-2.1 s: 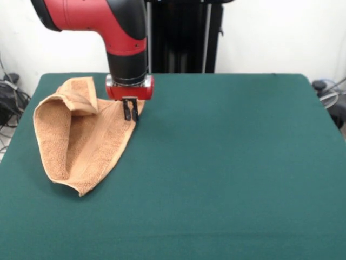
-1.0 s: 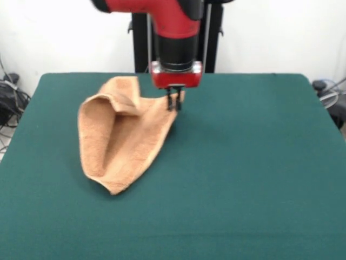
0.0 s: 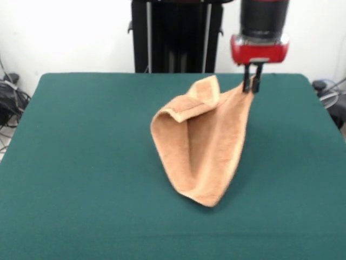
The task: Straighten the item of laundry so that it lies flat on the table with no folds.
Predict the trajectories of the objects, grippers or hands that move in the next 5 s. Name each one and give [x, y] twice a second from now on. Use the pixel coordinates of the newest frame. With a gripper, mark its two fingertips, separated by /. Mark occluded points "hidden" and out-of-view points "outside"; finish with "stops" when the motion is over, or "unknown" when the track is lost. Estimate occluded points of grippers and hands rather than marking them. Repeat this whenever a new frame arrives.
orange towel: [204, 140] [229, 141] [241, 142] [247, 144] stops
gripper: [253, 90]/[253, 90] [269, 58]/[269, 58] [257, 93]/[234, 92] [251, 97]/[229, 96] [259, 98]/[239, 98] [252, 102]/[232, 102] [239, 104]/[220, 103] [240, 106]/[220, 105] [239, 114]/[220, 113] [238, 121]/[219, 120] [229, 126]/[211, 125]

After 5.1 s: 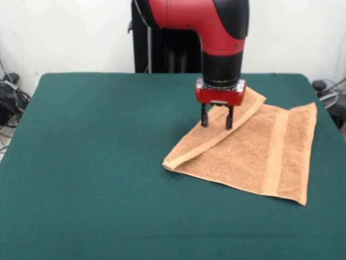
gripper: [228, 127]/[210, 125] [226, 132]/[208, 130] [223, 132]/[210, 131] [216, 131]/[216, 131] [209, 127]/[209, 127] [188, 127]/[188, 127] [208, 125]/[190, 124] [222, 121]/[203, 120] [220, 126]/[202, 125] [218, 137]/[200, 136] [211, 137]/[203, 136]

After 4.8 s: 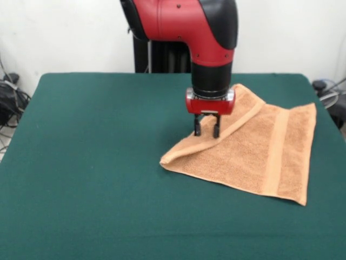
orange towel: [248, 145] [247, 146] [246, 146] [241, 146] [242, 148] [243, 147] [232, 143] [214, 144] [208, 149] stops
gripper: [212, 137]/[202, 136] [207, 137]/[207, 137] [207, 136]/[206, 136] [197, 133]/[196, 133] [204, 137]/[204, 137] [206, 131]/[206, 131] [188, 110]/[188, 110] [165, 117]/[165, 117] [158, 122]/[139, 122] [154, 123]/[135, 124] [168, 120]/[148, 121]

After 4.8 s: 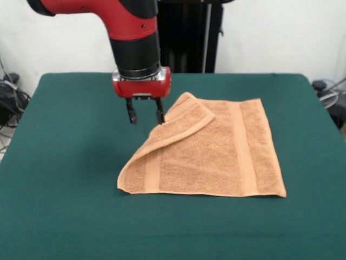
gripper: [160, 122]/[140, 123] [178, 116]/[158, 118] [176, 92]/[158, 93] [155, 80]/[139, 80] [169, 86]/[155, 87] [169, 82]/[154, 83] [164, 61]/[149, 62] [162, 51]/[146, 50] [167, 51]/[151, 51] [172, 54]/[156, 54] [175, 54]/[158, 55]

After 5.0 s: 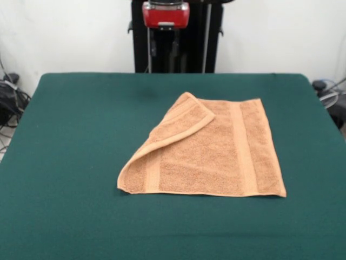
gripper: [176, 55]/[160, 55] [183, 57]/[166, 57] [189, 62]/[172, 62] [192, 64]/[175, 64] [200, 68]/[183, 68] [203, 79]/[185, 79] [204, 92]/[187, 93] [212, 98]/[194, 99] [216, 99]/[199, 101] [210, 103]/[194, 104] [212, 109]/[196, 110]

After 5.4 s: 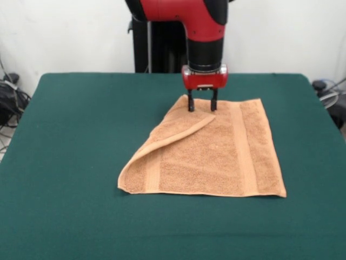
gripper: [212, 109]/[195, 110] [203, 111]/[201, 111] [204, 115]/[204, 115] [214, 115]/[197, 115] [213, 115]/[196, 115] [210, 119]/[194, 119] [206, 119]/[196, 119] [200, 120]/[200, 120] [209, 120]/[192, 120] [208, 120]/[192, 120] [205, 121]/[192, 121]

